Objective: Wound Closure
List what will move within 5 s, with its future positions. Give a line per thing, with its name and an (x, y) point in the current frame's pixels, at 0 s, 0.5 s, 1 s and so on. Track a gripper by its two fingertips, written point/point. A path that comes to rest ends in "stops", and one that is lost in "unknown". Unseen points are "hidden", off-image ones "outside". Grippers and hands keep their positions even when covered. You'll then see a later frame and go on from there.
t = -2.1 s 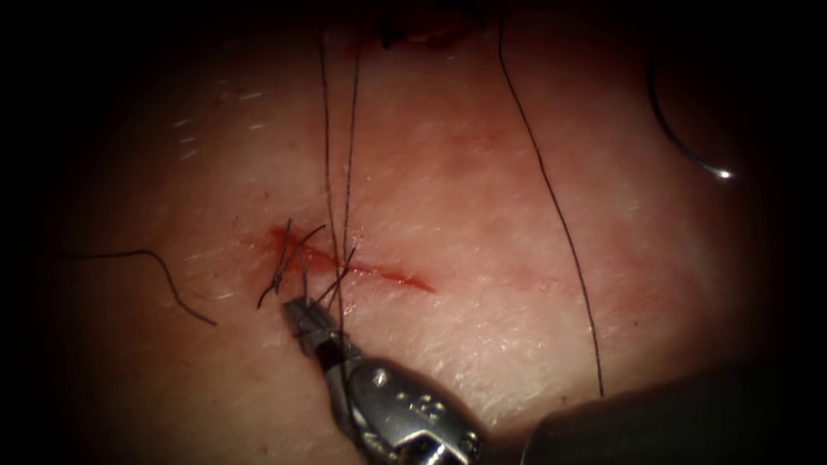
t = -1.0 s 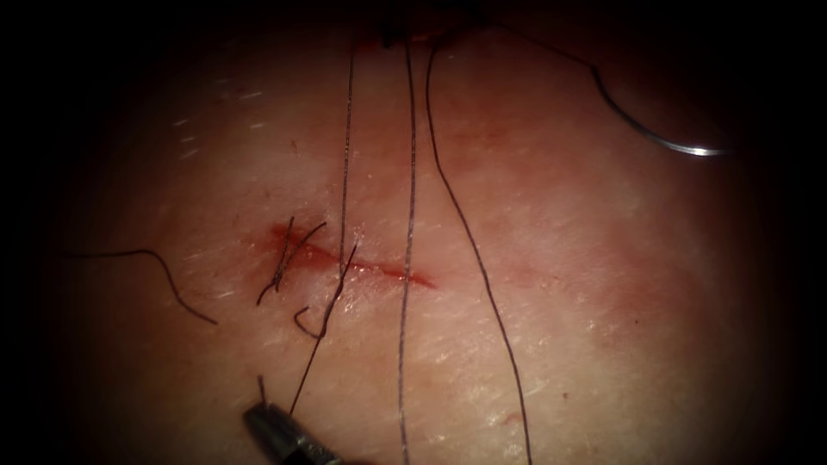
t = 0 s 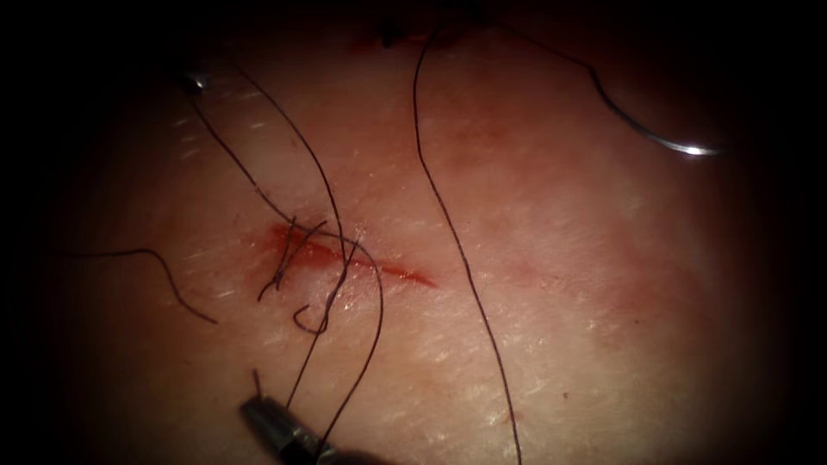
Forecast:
left gripper: (203, 90)/(220, 26) (264, 189)/(265, 75) (313, 179)/(326, 122) (311, 182)/(329, 136) (318, 189)/(335, 143) (320, 195)/(333, 170) (350, 149)/(358, 137) (385, 71)/(392, 61) (417, 63)/(423, 54) (428, 72)/(433, 62) (425, 73)/(431, 63)
right gripper: (240, 408)/(256, 397) (239, 408)/(255, 397) (238, 408)/(253, 397) (238, 408)/(253, 397) (238, 408)/(253, 397) (238, 408)/(253, 397) (239, 407)/(255, 396) (242, 406)/(257, 394) (235, 409)/(251, 398) (226, 422)/(241, 410) (216, 428)/(232, 417)

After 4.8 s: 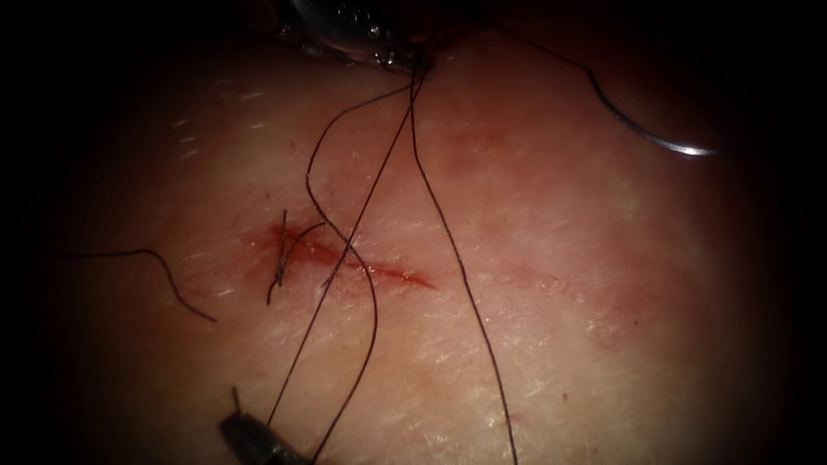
black suture thread: (384, 253) (382, 254) (374, 251) (365, 248) (360, 246) (362, 247) (364, 248) (364, 248) (371, 250) (381, 257) (387, 269)
left gripper: (426, 72)/(432, 62) (424, 74)/(429, 63) (395, 76)/(408, 51) (365, 78)/(387, 39) (348, 79)/(375, 32) outside outside outside outside (196, 52)/(194, 36) (209, 145)/(207, 114)
right gripper: (220, 426)/(235, 415) (211, 431)/(226, 420) outside outside outside outside outside (540, 204)/(596, 93) (398, 148)/(422, 95) (211, 172)/(214, 158) (172, 207)/(174, 194)

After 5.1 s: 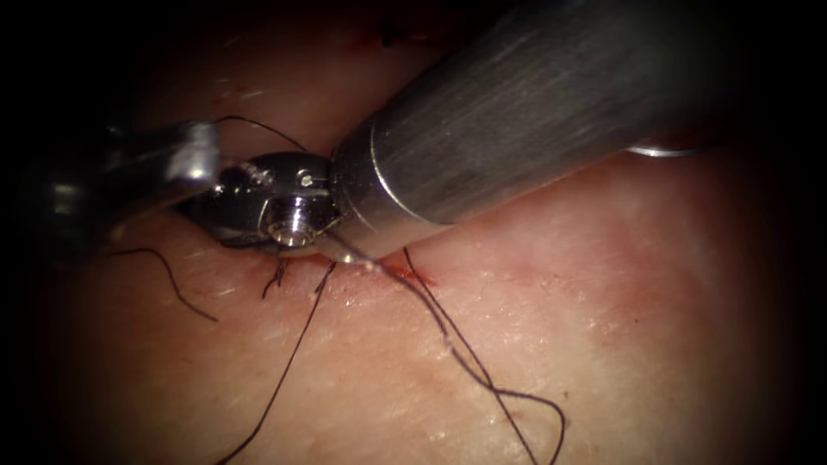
black suture thread: (388, 271) (375, 284) (373, 290) (373, 289) (372, 286) (366, 284) (366, 284) (356, 288) (351, 291) stops
left gripper: (212, 168)/(211, 133) (216, 306)/(217, 269) (243, 407)/(250, 377) (221, 429)/(231, 402) (176, 386)/(185, 360) (143, 322)/(152, 299) (165, 312)/(173, 290) (139, 344)/(153, 330) (126, 356)/(141, 346) (121, 361)/(135, 353) (115, 367)/(129, 360)
right gripper: (171, 211)/(172, 198) (155, 123)/(160, 111) (174, 115)/(181, 104) (195, 106)/(202, 93) (206, 109)/(211, 94) (198, 132)/(199, 117) (244, 227)/(227, 148) (270, 272)/(232, 175) (275, 282)/(230, 184) (277, 287)/(229, 190) (279, 292)/(227, 196)

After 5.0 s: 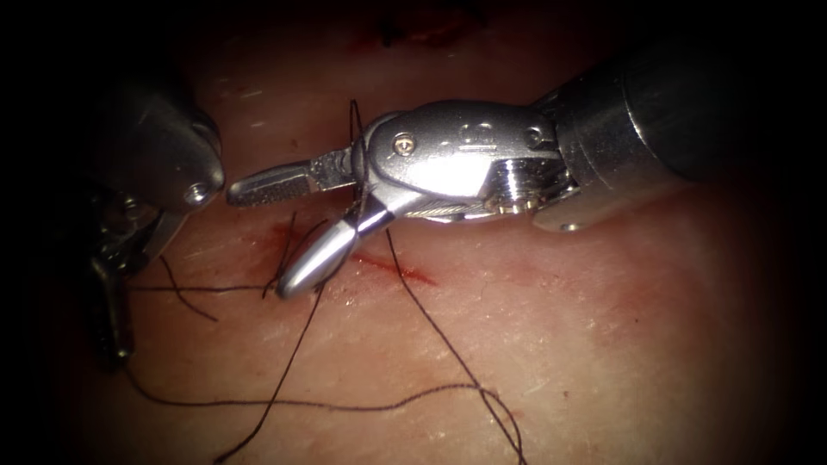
black suture thread: (346, 294) (337, 297) (327, 299) (333, 291) (324, 278) (331, 262) (339, 264) (349, 262) (352, 262) (355, 262) (353, 269)
left gripper: (115, 367)/(129, 360) (74, 354)/(88, 348) (34, 341)/(47, 336) (121, 311)/(137, 304) (93, 323)/(107, 315) (142, 276)/(156, 253) (189, 297)/(196, 269) (290, 280)/(292, 254) (310, 273)/(314, 244) (331, 266)/(335, 235) (327, 333)/(332, 301)
right gripper: (279, 292)/(227, 196) (280, 293)/(227, 198) (280, 294)/(227, 199) (277, 302)/(224, 204) (205, 360)/(167, 271) (310, 312)/(279, 221) (407, 224)/(405, 130) (479, 258)/(477, 167) (380, 232)/(379, 181) (280, 207)/(282, 195) (217, 158)/(220, 146)

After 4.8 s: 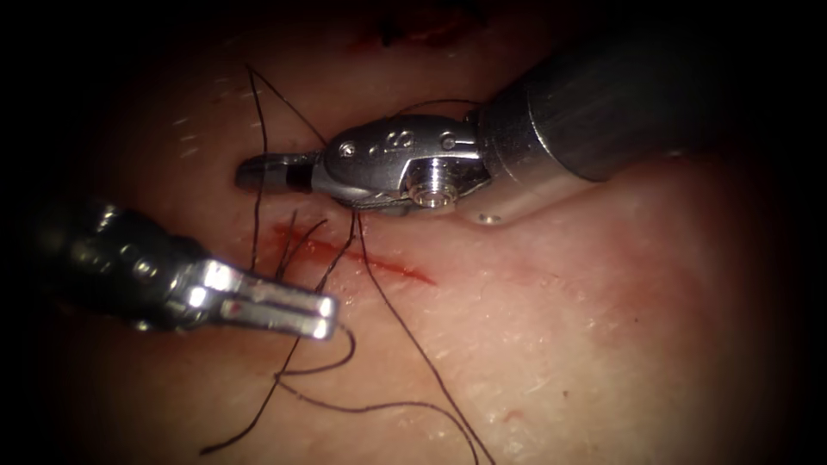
black suture thread: (354, 269) (351, 269) (346, 265) (344, 267) (342, 270) (340, 268) (338, 268) (336, 284) (329, 294) (323, 294) (313, 297)
left gripper: (331, 336)/(336, 304) (320, 328)/(327, 297) (284, 346)/(292, 320) (234, 317)/(241, 292) (183, 288)/(191, 264) (165, 266)/(173, 244) (166, 253)/(174, 231) (158, 253)/(166, 231) (132, 226)/(140, 204) (124, 221)/(133, 199) (110, 189)/(114, 164)
right gripper: (236, 180)/(239, 168) (187, 125)/(191, 114) (164, 93)/(168, 80) (194, 135)/(193, 122) (223, 177)/(218, 164) (217, 197)/(209, 182) (199, 221)/(181, 195) (233, 319)/(170, 244) (287, 354)/(246, 325) (275, 368)/(244, 346) (275, 404)/(243, 386)

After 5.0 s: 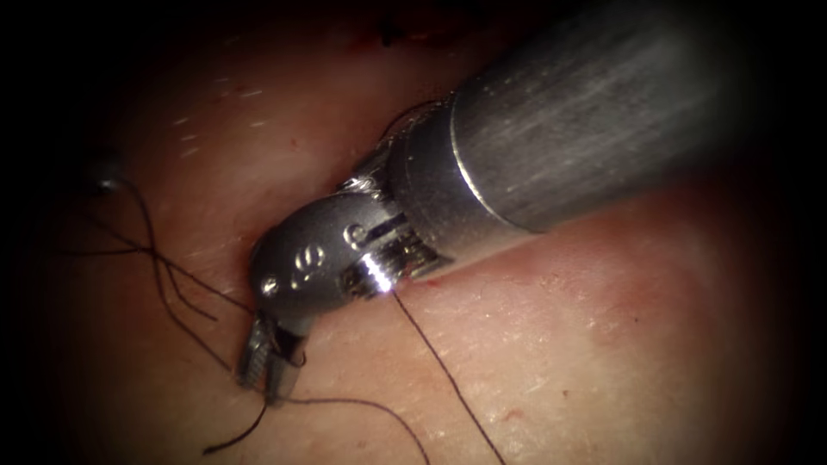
black suture thread: (313, 297) (310, 300) (310, 302) (342, 302) (365, 296) (366, 290) (371, 280) (375, 275) (380, 277) (387, 275) (399, 274)
left gripper: (110, 189)/(114, 164) (143, 176)/(145, 150) (125, 191)/(128, 168) (124, 335)/(125, 312) (52, 429)/(52, 411) outside outside outside outside outside (256, 433)/(261, 387)
right gripper: (275, 404)/(243, 386) (287, 455)/(215, 408) (224, 462)/(211, 453) (300, 343)/(290, 332) (377, 230)/(368, 220) (389, 181)/(380, 169) (395, 155)/(386, 144) (407, 141)/(398, 130) (415, 149)/(406, 125) (439, 141)/(427, 67) (450, 134)/(454, 61)

